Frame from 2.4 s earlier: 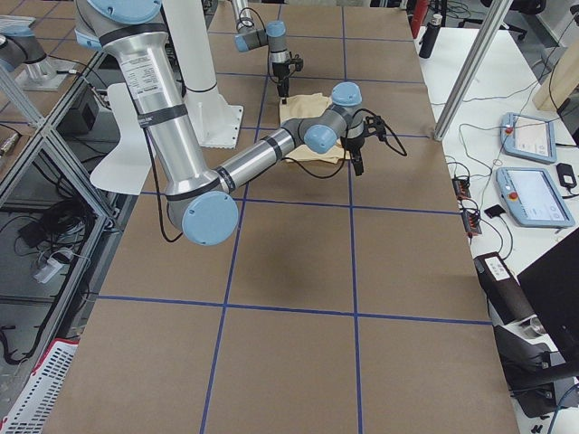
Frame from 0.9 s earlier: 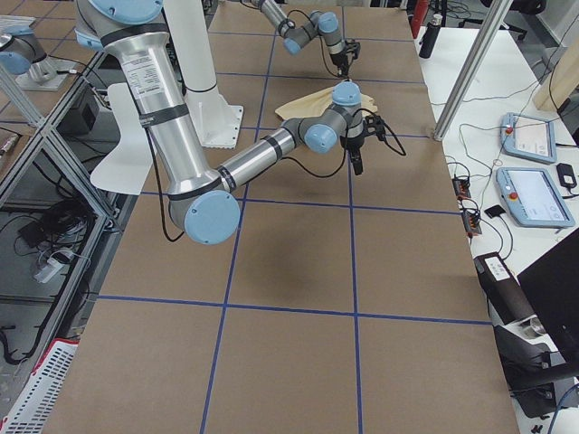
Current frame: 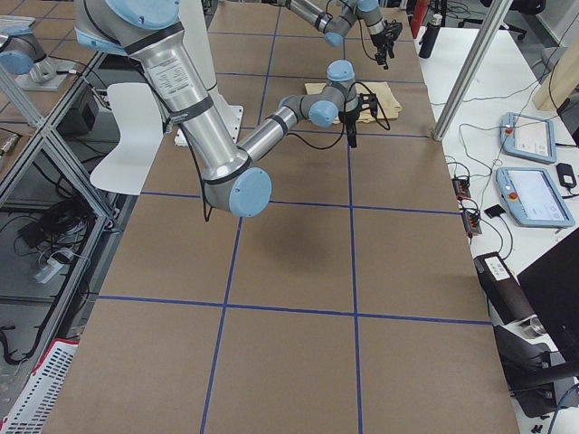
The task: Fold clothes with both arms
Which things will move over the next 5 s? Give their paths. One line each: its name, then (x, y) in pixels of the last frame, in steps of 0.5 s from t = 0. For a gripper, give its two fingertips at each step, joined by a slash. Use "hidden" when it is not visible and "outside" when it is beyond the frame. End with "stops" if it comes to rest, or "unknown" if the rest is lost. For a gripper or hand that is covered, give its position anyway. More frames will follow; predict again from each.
pale yellow shirt: (353, 102) (353, 102) (353, 102) (353, 102) (353, 102) (352, 103) (351, 104) (345, 110) (333, 121) (327, 126) (327, 126)
robot's right gripper: (353, 130)/(354, 147) (352, 107)/(348, 122) (342, 106)/(338, 119) (337, 112)/(335, 120) (335, 116)/(333, 123) (335, 118)/(334, 123) (335, 118)/(335, 118) (324, 130)/(324, 130) (308, 136)/(308, 136) (311, 128)/(310, 135) (310, 120)/(309, 133)

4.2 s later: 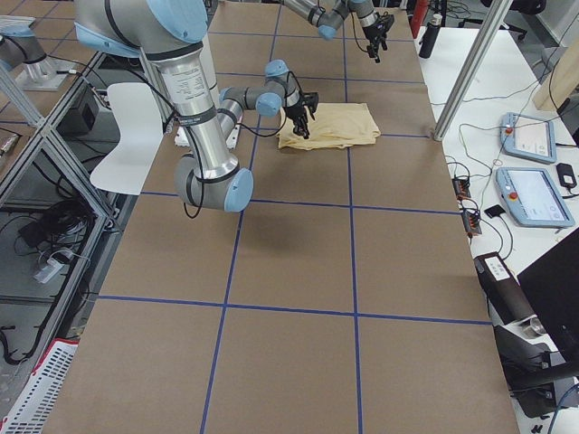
robot's left gripper: (385, 52)/(378, 64) (385, 52)/(378, 64) (385, 52)/(378, 64) (385, 52)/(378, 64) (385, 52)/(378, 64) (385, 52)/(378, 64) (385, 52)/(378, 64) (385, 52)/(378, 64) (384, 53)/(377, 64) (367, 54)/(361, 62) (324, 74)/(320, 79)
robot's right gripper: (307, 137)/(307, 138) (312, 121)/(310, 132) (308, 123)/(309, 136) (305, 133)/(309, 141) (306, 135)/(308, 138) (305, 136)/(306, 137) (306, 136)/(306, 136) (302, 146)/(302, 146) (304, 146)/(305, 150) (320, 129)/(323, 145) (314, 143)/(317, 161)

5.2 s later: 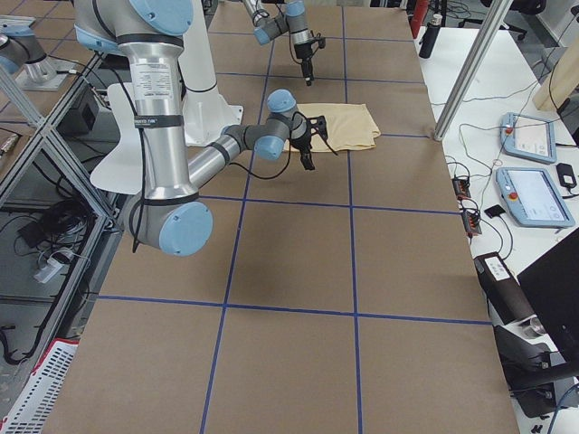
robot's left gripper: (312, 83)/(309, 87) (293, 98)/(292, 103) (286, 105)/(285, 108) stops
robot's right gripper: (310, 150)/(313, 169) (306, 157)/(309, 177) (307, 155)/(309, 175) (307, 155)/(309, 175) (307, 154)/(310, 174) (311, 147)/(312, 167) (311, 126)/(306, 144) (301, 122)/(293, 136) (295, 129)/(287, 141) stops

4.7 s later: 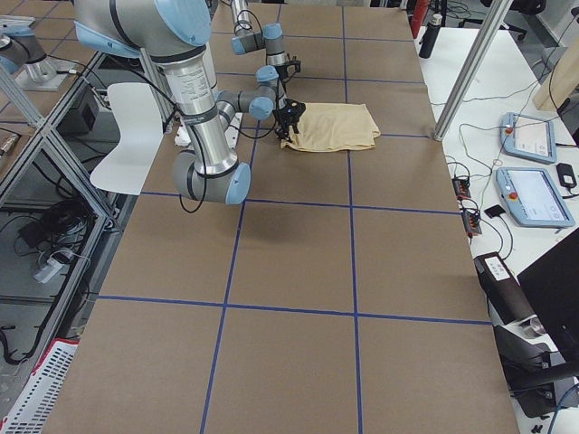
pale yellow shirt: (327, 128) (328, 127) (328, 127) (320, 126) (314, 126) (317, 127) (320, 128) (323, 129) stops
robot's left gripper: (285, 108)/(285, 108) (285, 108)/(285, 108) (284, 105)/(284, 105) (275, 85)/(275, 85) (276, 84)/(276, 84) (298, 86)/(298, 86) (323, 90)/(323, 90) (330, 97)/(330, 97) (339, 97)/(338, 100) (350, 76)/(344, 85) (351, 73)/(344, 82)
robot's right gripper: (297, 133)/(290, 142) (294, 135)/(293, 137) (294, 133)/(293, 133) (279, 116)/(278, 117) (282, 113)/(282, 114) (305, 113)/(304, 114) (324, 117)/(323, 117) (336, 122)/(335, 123) (344, 120)/(341, 126) (337, 104)/(331, 119) (321, 115)/(315, 127)

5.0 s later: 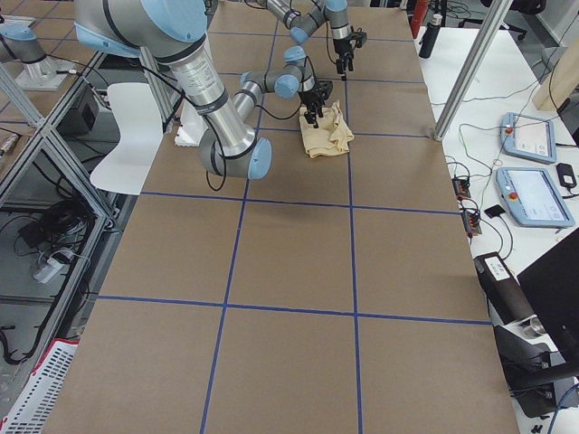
robot's left gripper: (351, 73)/(344, 82) (351, 72)/(344, 82) (350, 72)/(344, 81) (348, 70)/(341, 79) (340, 50)/(332, 59) (348, 11)/(338, 22) outside outside outside stops
robot's right gripper: (321, 115)/(315, 127) (338, 128)/(336, 136) (363, 131)/(362, 139) (369, 120)/(368, 135) (355, 134)/(356, 151) (336, 185)/(341, 207) (294, 258)/(299, 287) (278, 268)/(279, 299) (288, 258)/(290, 289) stops

